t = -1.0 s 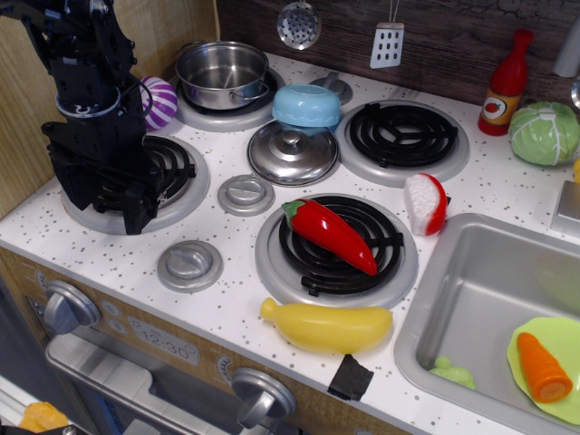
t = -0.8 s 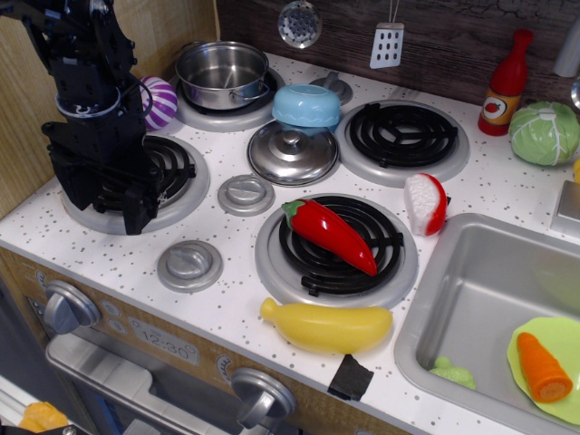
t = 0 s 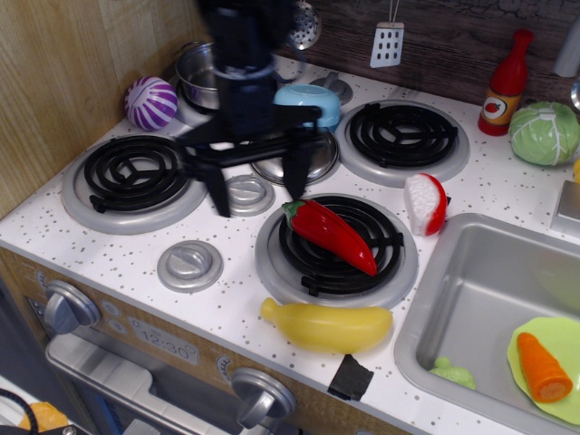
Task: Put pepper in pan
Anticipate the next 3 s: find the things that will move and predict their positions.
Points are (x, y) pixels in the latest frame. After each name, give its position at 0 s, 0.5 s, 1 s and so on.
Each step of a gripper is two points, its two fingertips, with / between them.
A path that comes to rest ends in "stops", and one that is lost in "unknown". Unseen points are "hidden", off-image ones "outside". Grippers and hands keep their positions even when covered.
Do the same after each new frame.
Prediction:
red chili pepper: (331, 234) (331, 234) (331, 234) (309, 213) (288, 191) (238, 116) (209, 63)
black robot gripper: (224, 215)/(296, 198) (283, 231)/(345, 210) (316, 248)/(373, 223) (292, 224)/(339, 210) (267, 199)/(304, 198) (214, 128)/(254, 133) (188, 72)/(225, 83)

